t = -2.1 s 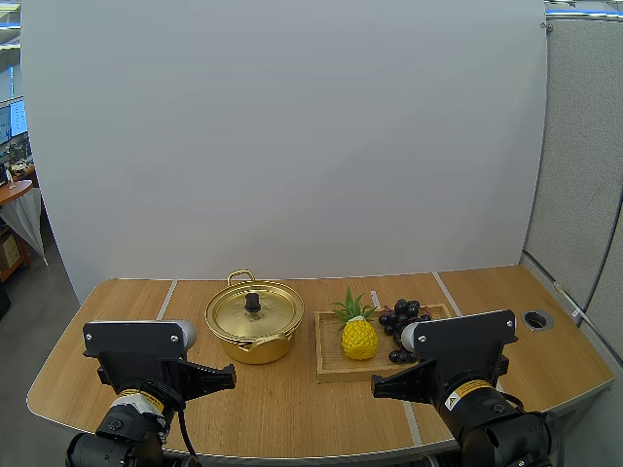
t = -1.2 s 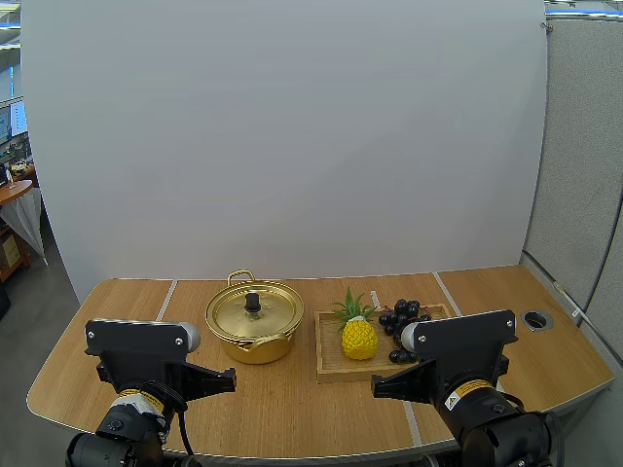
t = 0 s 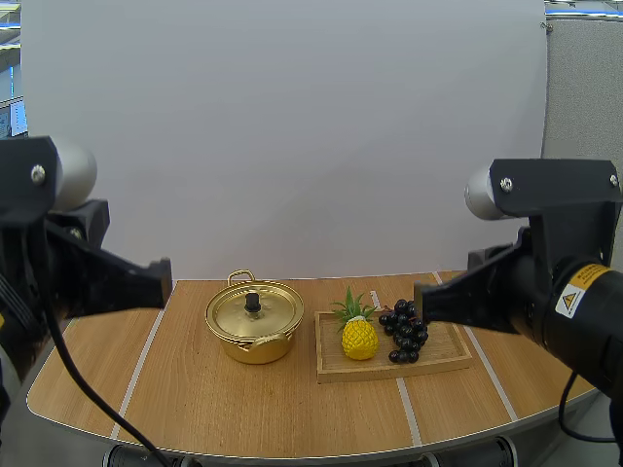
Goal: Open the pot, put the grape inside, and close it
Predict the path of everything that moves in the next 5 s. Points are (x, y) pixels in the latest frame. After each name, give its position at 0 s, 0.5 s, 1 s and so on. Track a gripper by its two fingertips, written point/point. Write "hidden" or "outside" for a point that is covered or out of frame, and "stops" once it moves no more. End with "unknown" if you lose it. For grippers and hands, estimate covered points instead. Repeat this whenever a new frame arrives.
left gripper: (94, 207)/(104, 207) (119, 233)/(128, 234) (164, 244)/(171, 245) (141, 251)/(193, 261) (173, 259)/(220, 273) (217, 253)/(251, 264) (234, 264)/(264, 273) (242, 282)/(269, 291) (243, 299)/(265, 308) (243, 304)/(264, 312) (246, 304)/(261, 309)
right gripper: (471, 257)/(479, 256) (467, 265)/(475, 264) (444, 267)/(452, 267) (416, 263)/(470, 263) stops

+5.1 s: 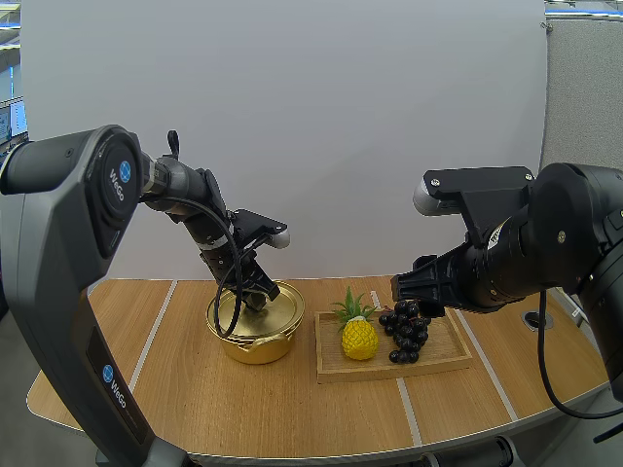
gold pot lid with black knob: (256, 309) (245, 256) (217, 128) hidden hidden hidden hidden hidden hidden hidden hidden
left gripper: (247, 304)/(260, 308) (236, 250)/(250, 255) (209, 125)/(224, 130) outside outside outside outside outside outside outside outside
right gripper: (417, 264)/(471, 264) (417, 264)/(471, 264) (417, 264)/(471, 264) (417, 264)/(471, 264) (412, 262)/(465, 262) (397, 273)/(448, 272) (388, 295)/(434, 293) (389, 303)/(434, 302) (389, 313)/(432, 311) (388, 323)/(428, 322) (388, 334)/(426, 335)

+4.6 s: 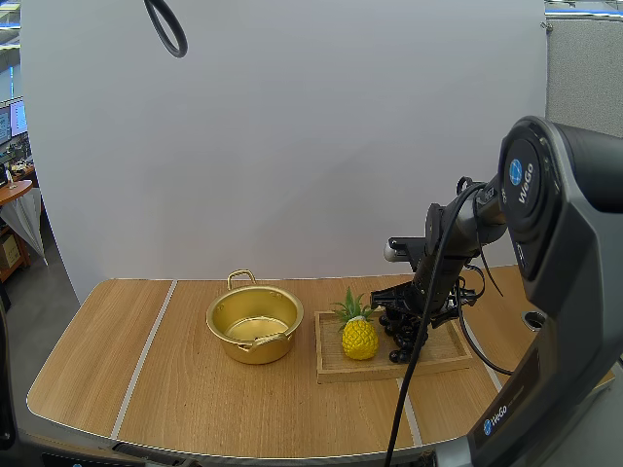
bunch of dark grapes: (405, 330) (405, 330) (401, 327) (405, 270) (392, 215) (312, 219) (248, 255) (250, 295) (249, 306) (249, 311) (250, 314)
right gripper: (387, 326)/(427, 325) (388, 337)/(425, 338) (391, 335)/(413, 336) (396, 276)/(418, 275) (384, 221)/(408, 218) (306, 229)/(330, 219) (244, 268)/(266, 255) (244, 306)/(266, 294) (243, 317)/(265, 306) (242, 321)/(265, 310) (240, 299)/(270, 286)

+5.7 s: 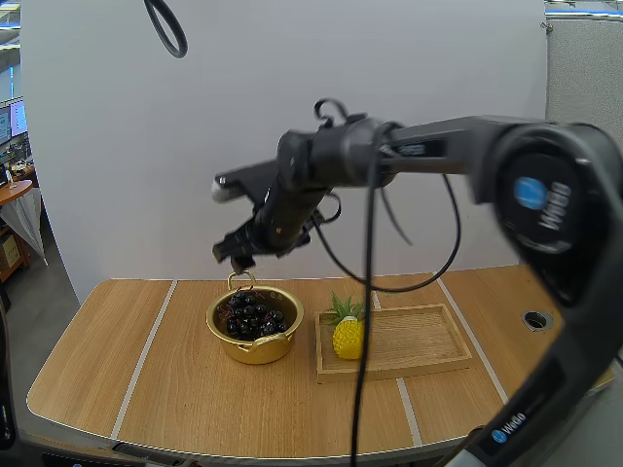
gold pot lid with black knob: hidden hidden hidden hidden hidden hidden hidden (199, 39) (229, 149) (246, 248) (253, 285)
left gripper: outside outside outside outside outside outside outside outside (219, 141)/(233, 147) (238, 241)/(251, 246) (245, 279)/(258, 284)
right gripper: (237, 269)/(278, 253) (261, 200)/(315, 179) (329, 190)/(397, 148) (358, 310)/(422, 272) (391, 312)/(454, 270) (394, 313)/(455, 271) stops

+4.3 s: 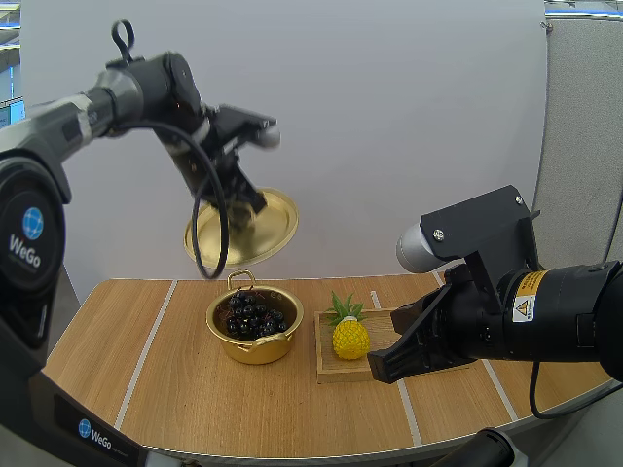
gold pot lid with black knob: (241, 228) (254, 279) (252, 293) (251, 305) (253, 306) stops
left gripper: (233, 220)/(246, 225) (245, 273)/(258, 278) (244, 287)/(257, 292) (243, 299)/(256, 304) (244, 300)/(257, 305) (244, 301)/(257, 306) (244, 301)/(258, 306) (242, 272)/(265, 280) (227, 164)/(260, 167) (187, 46)/(231, 38) outside

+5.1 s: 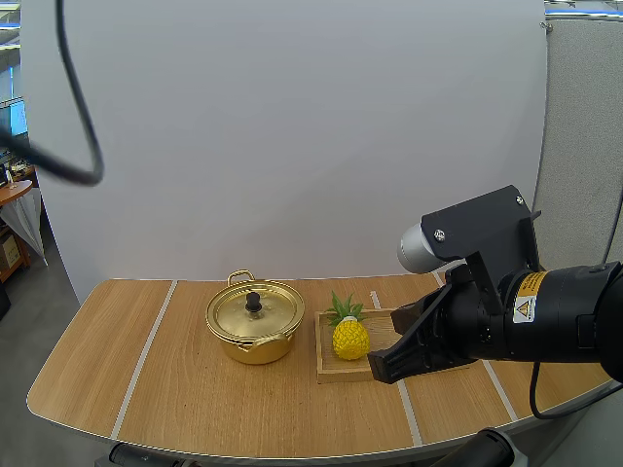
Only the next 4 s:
left gripper: outside outside outside outside outside (147, 233)/(156, 233) (150, 254)/(158, 254) (155, 290)/(162, 290) (161, 326)/(167, 326)
right gripper: (394, 316)/(455, 272) (413, 304)/(474, 270) (432, 239)/(506, 215) (438, 223)/(503, 207) (436, 240)/(477, 229) (434, 256)/(451, 252) (430, 279)/(437, 277) (424, 306)/(430, 305) (418, 333)/(424, 332)

